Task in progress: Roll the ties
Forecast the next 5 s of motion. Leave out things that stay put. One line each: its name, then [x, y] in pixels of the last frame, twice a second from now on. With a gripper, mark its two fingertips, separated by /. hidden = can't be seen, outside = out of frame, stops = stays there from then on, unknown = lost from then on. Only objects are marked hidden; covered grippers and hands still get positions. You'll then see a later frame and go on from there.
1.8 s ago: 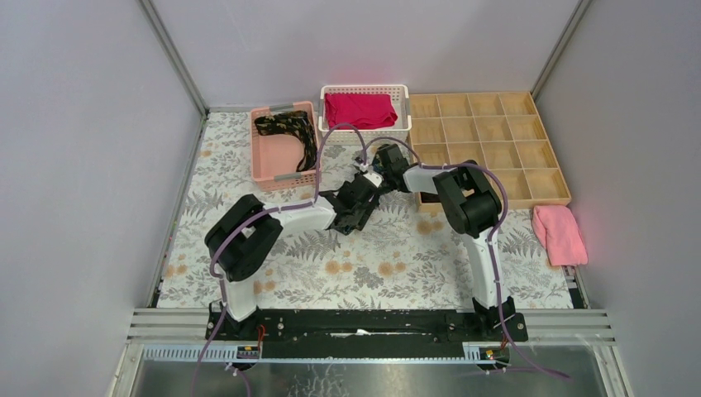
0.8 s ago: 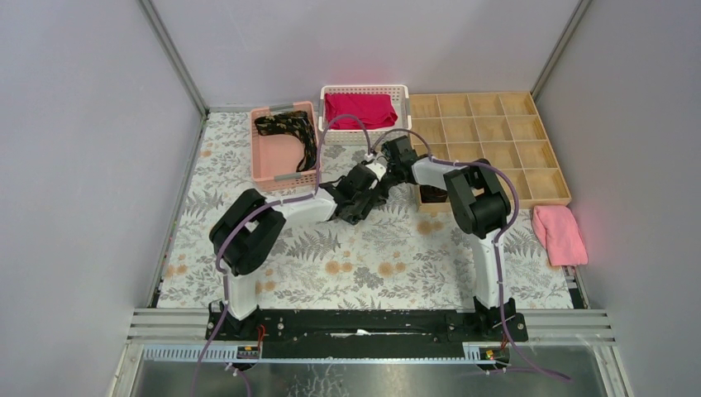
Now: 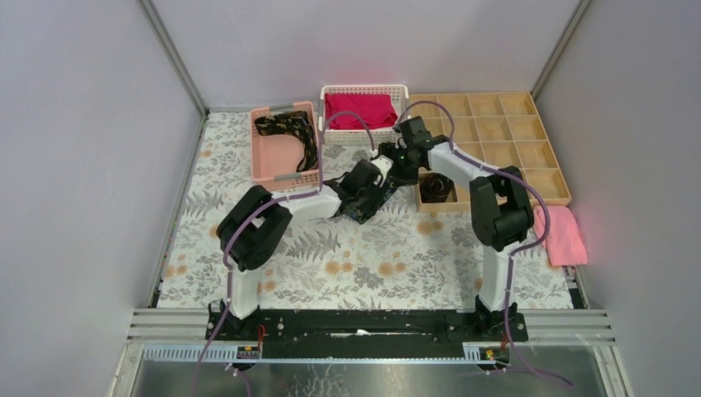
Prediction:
dark blue floral tie: [376, 186] [376, 186] [376, 186] [377, 185] [378, 184] [380, 183] [383, 181] [386, 179] [387, 179] [383, 184] [370, 202]
robot's left gripper: [360, 197]/[374, 204] [351, 198]/[372, 209] [353, 199]/[372, 209] [352, 198]/[371, 209] [352, 198]/[371, 209] [351, 197]/[370, 209] [351, 197]/[370, 209] [351, 196]/[370, 207] [325, 184]/[351, 190] [302, 157]/[332, 157] [251, 169]/[281, 158]
robot's right gripper: [374, 181]/[395, 184] [394, 159]/[418, 159] [381, 212]/[405, 201] [356, 251]/[371, 230] [340, 237]/[348, 215] [350, 226]/[356, 206] [348, 215]/[354, 200] [355, 210]/[357, 204] [348, 214]/[351, 210] [345, 220]/[348, 217] [322, 236]/[325, 233]

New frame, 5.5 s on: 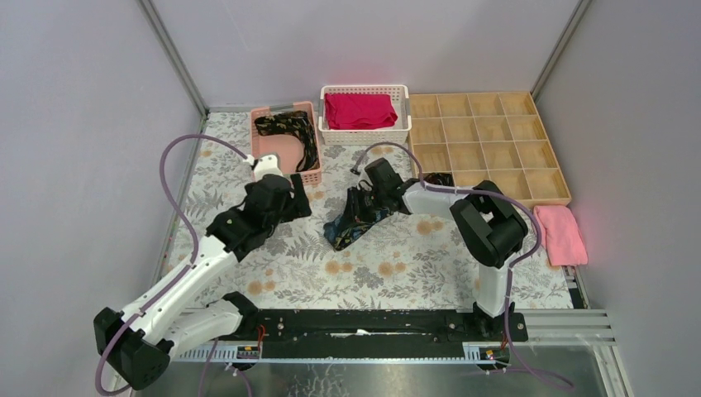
robot's left gripper: [279, 205]/[307, 200] [304, 216]/[334, 219] [319, 206]/[346, 219] [341, 214]/[363, 231] [338, 214]/[360, 231] [343, 222]/[363, 240] [343, 225]/[363, 243] [332, 218]/[355, 232] [344, 225]/[352, 229] [332, 219]/[356, 232] [344, 218]/[366, 232]
robot's right gripper: [338, 229]/[341, 229] [344, 220]/[345, 223] [346, 219]/[347, 221] [348, 221]/[348, 223] [348, 222]/[348, 224] [348, 221]/[349, 223] [349, 220]/[349, 222] [349, 218]/[349, 219] stops

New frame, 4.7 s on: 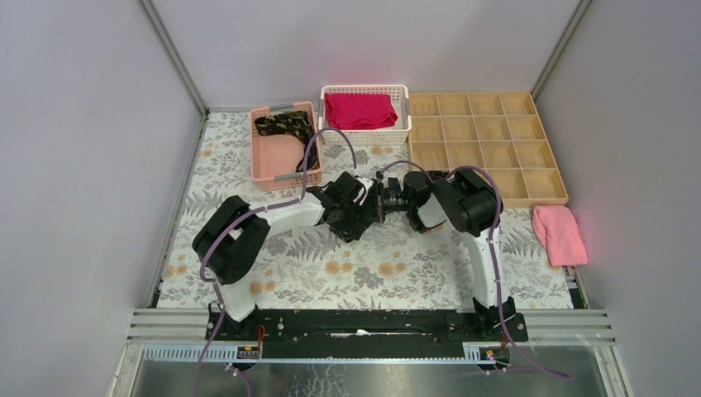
dark blue floral tie: [355, 224] [355, 224] [361, 226] [366, 227] [368, 225] [374, 225] [379, 222] [381, 221] stops
robot's left gripper: [335, 219]/[358, 232] [349, 218]/[370, 231] [355, 222]/[367, 232] [357, 221]/[369, 230] [353, 219]/[369, 230] [361, 224]/[378, 238] [366, 224]/[384, 239] [372, 224]/[384, 234] [374, 225]/[388, 237] stops
robot's right gripper: [349, 214]/[349, 216] [349, 214]/[349, 215] [351, 216]/[351, 217] [363, 212]/[368, 219] [381, 209]/[392, 214] [392, 199]/[405, 201] [404, 206]/[418, 207] [389, 242]/[403, 234] [364, 262]/[380, 244] [364, 260]/[375, 240] [363, 254]/[369, 235]

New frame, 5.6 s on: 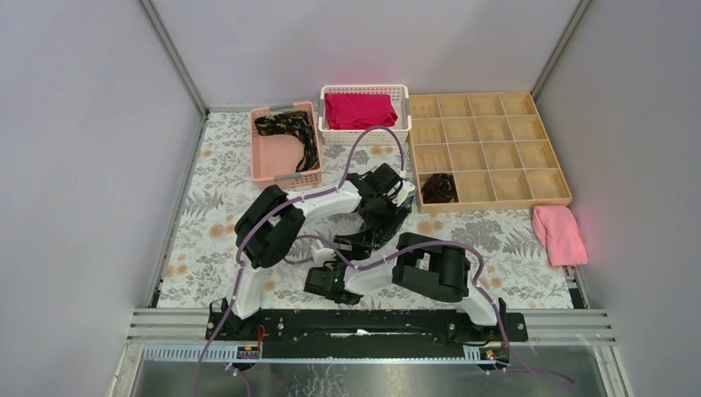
dark blue floral tie: [384, 220] [384, 220] [385, 219] [385, 214] [379, 217] [368, 234] [375, 227] stops
robot's left gripper: [375, 225]/[388, 237] [376, 225]/[388, 237] [375, 222]/[388, 235] [376, 204]/[391, 216] [353, 168]/[374, 177] [305, 149]/[331, 150] [322, 188]/[351, 196] [343, 213]/[368, 229] [356, 230]/[376, 250] [352, 227]/[371, 248] [360, 222]/[377, 244]
robot's right gripper: [370, 242]/[372, 227] [374, 237]/[376, 228] [374, 237]/[376, 232] [362, 242]/[365, 237] [351, 248]/[355, 243] [352, 245]/[356, 242] [362, 230]/[364, 231] stops

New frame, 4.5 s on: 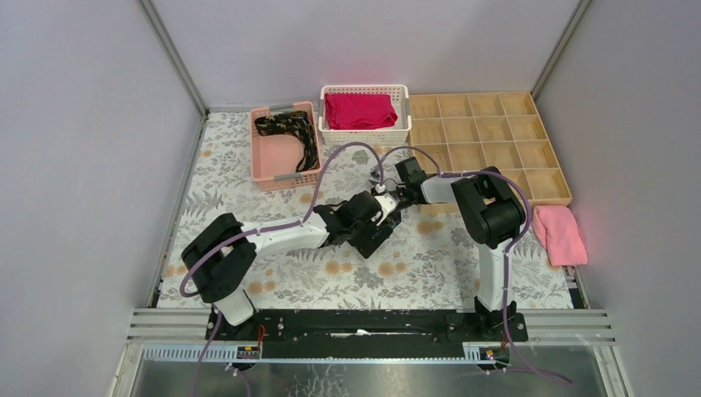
dark blue floral tie: [377, 228] [377, 230] [377, 230] [379, 230] [384, 230] [385, 231] [380, 231] [375, 232] [362, 229] [360, 225] [360, 223]
robot's left gripper: [352, 225]/[372, 246] [360, 223]/[377, 245] [363, 228]/[379, 249] [366, 222]/[383, 243] [369, 222]/[386, 243] [378, 219]/[394, 239] [388, 217]/[403, 237] [385, 216]/[400, 234] [354, 209]/[374, 222] [346, 196]/[369, 208] [314, 200]/[337, 203]
robot's right gripper: [360, 229]/[362, 231] [360, 229]/[362, 231] [361, 231]/[363, 233] [364, 224]/[374, 230] [369, 219]/[382, 224] [378, 213]/[389, 217] [394, 210]/[410, 214] [427, 198]/[442, 201] [420, 250]/[420, 250] [399, 254]/[399, 254] [380, 236]/[380, 236]

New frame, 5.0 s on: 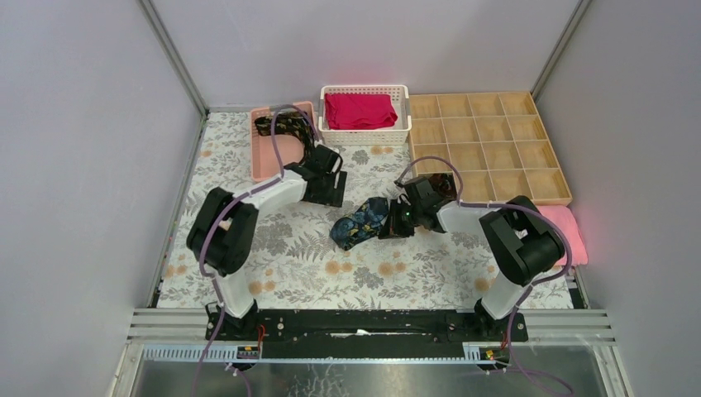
dark blue floral tie: [360, 223] [357, 221] [354, 221] [352, 220] [351, 220] [349, 220] [348, 222] [347, 225] stops
robot's left gripper: [314, 199]/[337, 203] [322, 205]/[342, 209] [330, 202]/[349, 206] [331, 201]/[349, 205] [332, 199]/[350, 203] [326, 197]/[349, 201] [333, 192]/[360, 199] [332, 210]/[359, 220] [335, 215]/[362, 226] stops
robot's right gripper: [380, 236]/[380, 236] [372, 221]/[372, 221] [371, 220]/[371, 220] [384, 234]/[384, 234] [366, 221]/[366, 221] [372, 223]/[372, 223] [383, 219]/[383, 219] [396, 221]/[396, 221] [399, 223]/[399, 223] [400, 227]/[400, 227] [399, 230]/[400, 229]

